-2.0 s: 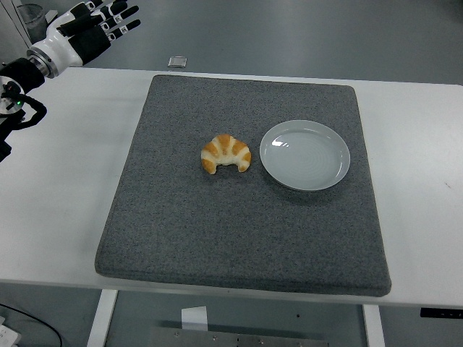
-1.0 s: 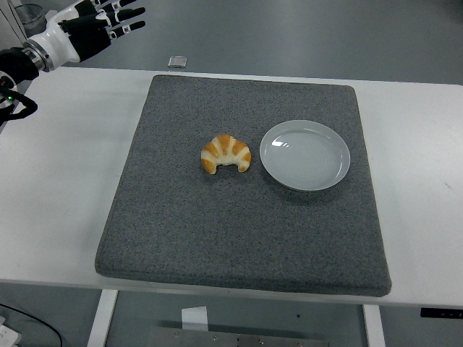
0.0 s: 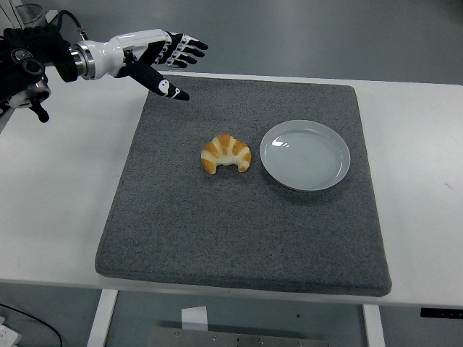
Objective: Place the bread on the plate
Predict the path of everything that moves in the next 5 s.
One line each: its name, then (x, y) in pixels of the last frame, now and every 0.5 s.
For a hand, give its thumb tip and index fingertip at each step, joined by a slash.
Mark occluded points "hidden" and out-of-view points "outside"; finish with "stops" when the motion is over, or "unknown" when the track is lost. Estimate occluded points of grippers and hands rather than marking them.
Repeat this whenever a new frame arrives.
croissant bread: (226, 153) (226, 153) (226, 153) (226, 153) (226, 153) (226, 153) (225, 155) (224, 133) (250, 108) (270, 91) (285, 87)
black and white robot hand: (188, 98)/(207, 48) (204, 124)/(231, 78) (223, 157)/(252, 113) (223, 169)/(251, 125) (225, 170)/(252, 129) (226, 171)/(249, 141) (226, 169)/(247, 147) (226, 146)/(246, 127) (252, 123)/(274, 101) (271, 107)/(295, 84) (286, 102)/(311, 80)

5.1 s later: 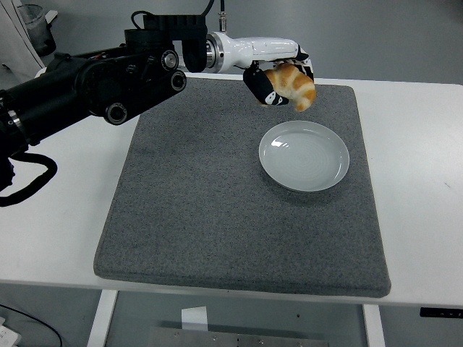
croissant bread: (287, 86) (305, 103) (289, 106) (292, 122) (288, 136) (284, 144) (283, 149) (282, 152) stops
black and white robot hand: (288, 101)/(313, 80) (305, 119)/(330, 96) (289, 119)/(311, 98) (292, 135)/(315, 115) (288, 149)/(310, 130) (284, 156)/(306, 138) (281, 162)/(307, 142) (278, 168)/(309, 142) (280, 169)/(314, 134) (299, 155)/(330, 107) (313, 108)/(333, 54)

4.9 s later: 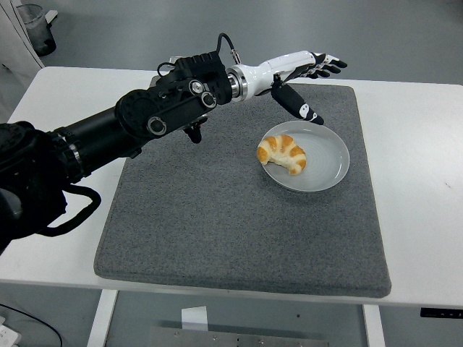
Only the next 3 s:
black and white robot hand: (323, 123)/(347, 66) (266, 36)/(268, 0) (163, 0)/(143, 0) (135, 1)/(121, 0) (133, 6)/(118, 0) (134, 13)/(118, 0) (135, 15)/(119, 0)

